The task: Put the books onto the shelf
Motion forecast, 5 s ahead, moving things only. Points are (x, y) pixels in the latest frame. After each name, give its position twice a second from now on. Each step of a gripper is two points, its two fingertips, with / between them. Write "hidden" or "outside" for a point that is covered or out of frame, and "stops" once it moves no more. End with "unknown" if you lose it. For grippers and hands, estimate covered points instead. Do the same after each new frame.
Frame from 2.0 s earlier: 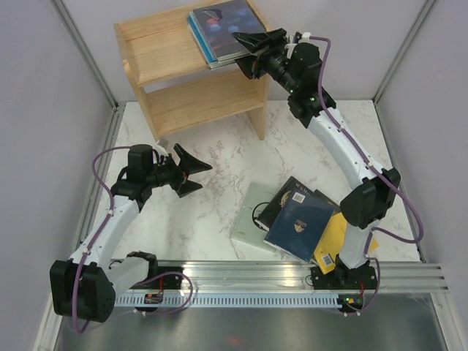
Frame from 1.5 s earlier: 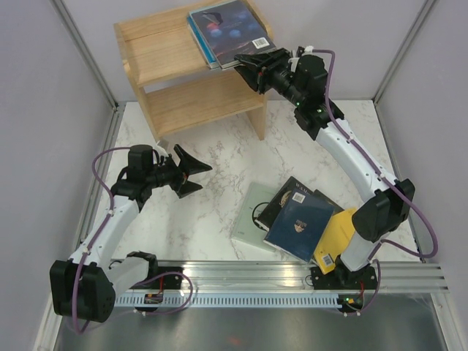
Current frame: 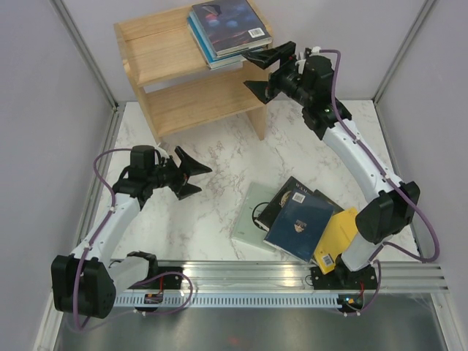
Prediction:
navy book with crest: (299, 224) (299, 224) (299, 224) (299, 224) (299, 224) (297, 221) (293, 196) (267, 161) (259, 140) (258, 125) (256, 119)
robot's left gripper: (201, 188)/(210, 170) (214, 192)/(228, 177) (246, 215)/(266, 206) (258, 239)/(278, 234) (272, 240)/(285, 234) (280, 238)/(284, 234) (286, 217)/(289, 214) (266, 186)/(268, 183) (252, 142)/(253, 137) (261, 146)/(263, 141) (262, 139)/(264, 134)
robot's right gripper: (245, 55)/(247, 81) (284, 118)/(301, 135) (306, 204)/(329, 218) (301, 226)/(323, 241) (296, 227)/(316, 243) (293, 223)/(311, 240) (292, 198)/(311, 215) (294, 161)/(312, 178) (286, 145)/(294, 168) (264, 135)/(268, 160) (267, 132)/(267, 138)

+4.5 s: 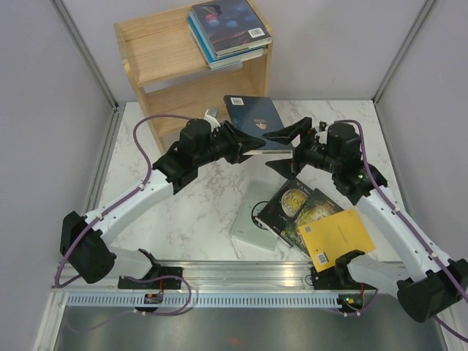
navy book with crest: (258, 124) (256, 119) (250, 114) (259, 124) (263, 105) (252, 42) (247, 12) (245, 3) (233, 10) (232, 12) (232, 20)
robot's left gripper: (262, 146)/(264, 141) (262, 137)/(263, 132) (257, 134)/(258, 129) (251, 153)/(255, 141) (216, 167)/(224, 152) (212, 173)/(223, 157) (206, 177)/(216, 163) (193, 187)/(204, 172) (181, 190)/(192, 175) (174, 193)/(185, 179) (177, 193)/(188, 178)
robot's right gripper: (264, 136)/(267, 161) (266, 130)/(266, 136) (262, 125)/(262, 131) (272, 130)/(274, 136) (278, 121)/(281, 126) (274, 44)/(274, 50) (260, 26)/(261, 32) (254, 9)/(254, 15) (245, 23)/(244, 29) (245, 12)/(243, 29) (246, 27)/(243, 45)

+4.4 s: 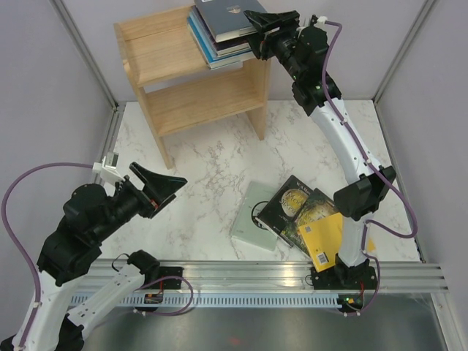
navy book with crest: (233, 10) (232, 18) (232, 23) (233, 21) (234, 13) stops
robot's right gripper: (246, 12)/(244, 28) (247, 25)/(244, 43) (243, 34)/(242, 46) (245, 39)/(244, 45) (249, 15)/(244, 35) (259, 34)/(254, 54) (259, 37)/(254, 54) (257, 37)/(254, 52) (256, 38)/(252, 52) (253, 35)/(249, 49) (253, 48)/(248, 65)

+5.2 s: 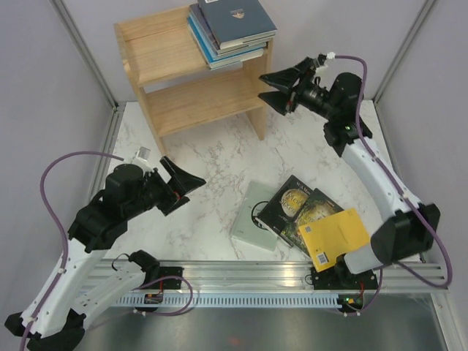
black book with gold moon: (288, 208) (288, 208) (288, 208) (290, 209) (287, 210) (258, 170) (250, 161) (256, 152) (251, 144) (256, 152) (249, 137)
robot's left gripper: (190, 197)/(204, 181) (223, 206)/(241, 196) (250, 215)/(266, 208) (268, 221)/(276, 217) (272, 221)/(273, 220) (245, 185)/(246, 183) (242, 175)/(243, 173) (248, 166)/(248, 164) (247, 161)/(246, 159) (246, 184)/(249, 170) (213, 203)/(224, 187)
robot's right gripper: (262, 77)/(261, 94) (284, 174)/(298, 186) (293, 205)/(308, 216) (296, 213)/(313, 224) (296, 204)/(313, 216) (283, 172)/(295, 190) (277, 162)/(285, 182) (268, 166)/(277, 186) (267, 149)/(268, 153) (269, 154)/(270, 158) (268, 143)/(270, 146)

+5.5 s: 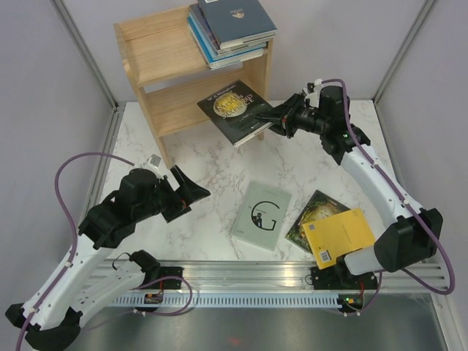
black book with gold moon: (237, 113) (239, 96) stops
pale green book with letter G: (261, 216) (261, 216) (261, 216) (261, 216) (261, 216) (261, 216) (262, 216) (263, 216) (262, 217) (259, 219) (260, 197)
robot's left gripper: (191, 207)/(208, 192) (190, 201)/(209, 187) (187, 202)/(206, 188) (178, 207)/(197, 193) (180, 208)/(200, 193) (205, 215)/(227, 206) (227, 214)/(247, 210) (248, 210)/(265, 208) (257, 223)/(267, 218) (258, 224)/(261, 223) (258, 201)/(260, 197)
robot's right gripper: (258, 116)/(259, 120) (257, 103)/(257, 106) (250, 96)/(251, 99) (248, 92)/(250, 109) (253, 109)/(257, 126) (277, 156)/(291, 166) (283, 212)/(301, 222) (275, 211)/(290, 221) (268, 211)/(280, 221) (275, 211)/(290, 222) (279, 195)/(292, 212)

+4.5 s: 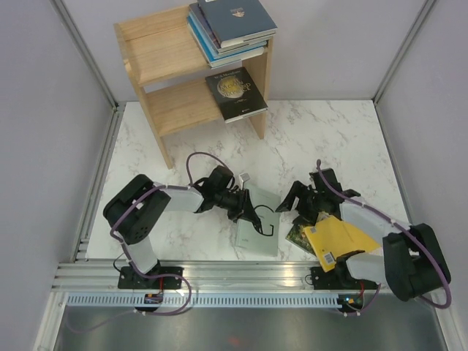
pale green book with letter G: (259, 219) (260, 195) (260, 180) (263, 176) (263, 172) (261, 161) (246, 118) (241, 105) (240, 99) (238, 94) (238, 94)
robot's left gripper: (257, 224)/(260, 222) (258, 199)/(261, 195) (262, 182)/(263, 177) (262, 177)/(262, 172) (265, 192)/(269, 169) (230, 208)/(242, 193) (210, 220)/(227, 208) (200, 221)/(218, 209) (194, 225)/(211, 213) (186, 229)/(204, 217) (185, 229)/(202, 216)
robot's right gripper: (276, 210)/(292, 221) (279, 195)/(292, 212) (280, 191)/(291, 210) (280, 176)/(281, 179) (284, 174)/(285, 178) (282, 152)/(284, 156) (268, 107)/(269, 112) (266, 97)/(267, 101) (259, 91)/(260, 95) (259, 87)/(265, 111) (259, 115)/(261, 120)

